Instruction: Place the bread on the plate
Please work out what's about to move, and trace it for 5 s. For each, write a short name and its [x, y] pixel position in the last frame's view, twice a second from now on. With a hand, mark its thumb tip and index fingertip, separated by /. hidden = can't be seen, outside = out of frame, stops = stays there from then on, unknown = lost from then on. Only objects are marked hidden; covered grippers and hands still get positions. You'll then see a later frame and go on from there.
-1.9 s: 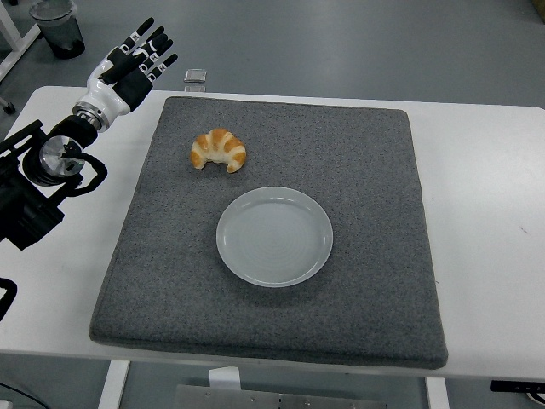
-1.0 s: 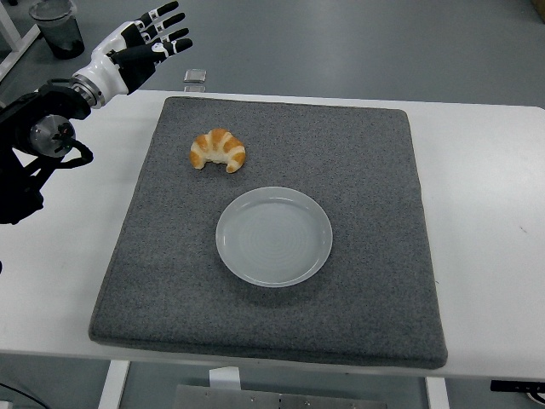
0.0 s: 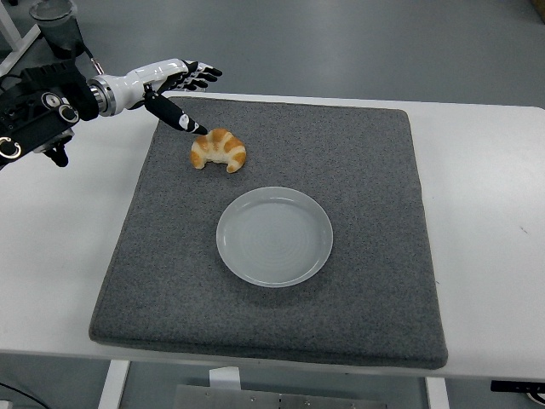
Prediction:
croissant bread: [219, 150] [219, 150] [219, 150] [219, 150] [222, 149] [222, 147] [222, 149] [222, 149] [229, 132] [231, 97] [239, 77]
black and white robot hand: [206, 133]/[221, 73] [207, 150]/[228, 93] [210, 159]/[232, 105] [218, 163]/[238, 110] [226, 163]/[244, 119] [225, 164]/[245, 131] [226, 163]/[242, 138] [225, 162]/[241, 138] [232, 146]/[250, 121] [236, 111]/[254, 86] [244, 92]/[265, 66]

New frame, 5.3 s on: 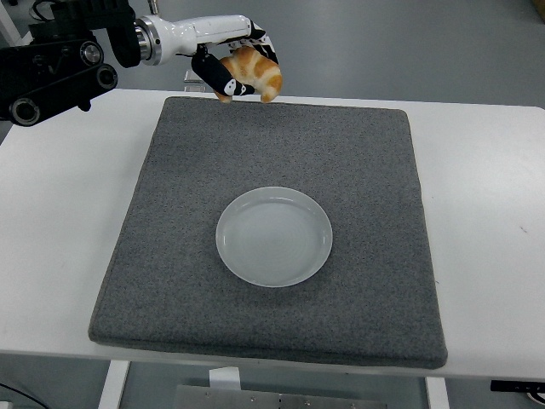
croissant bread: [250, 73] [301, 115] [312, 154] [290, 188] [268, 212] [266, 227] stops
black and white robot hand: [254, 90]/[278, 64] [301, 132]/[333, 106] [310, 170]/[348, 152] [287, 202]/[325, 191] [265, 224]/[299, 215] [264, 238]/[296, 230] [267, 242]/[298, 234] [266, 244]/[298, 235] [264, 245]/[297, 236] [259, 250]/[320, 218] [301, 197]/[355, 131]

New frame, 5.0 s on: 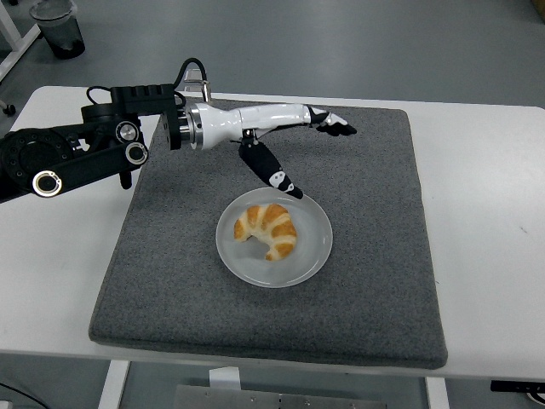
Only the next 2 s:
black and white robot hand: [301, 197]/[355, 131] [286, 105]/[306, 52] [256, 36]/[246, 0] [203, 35]/[184, 3] [165, 33]/[147, 12]

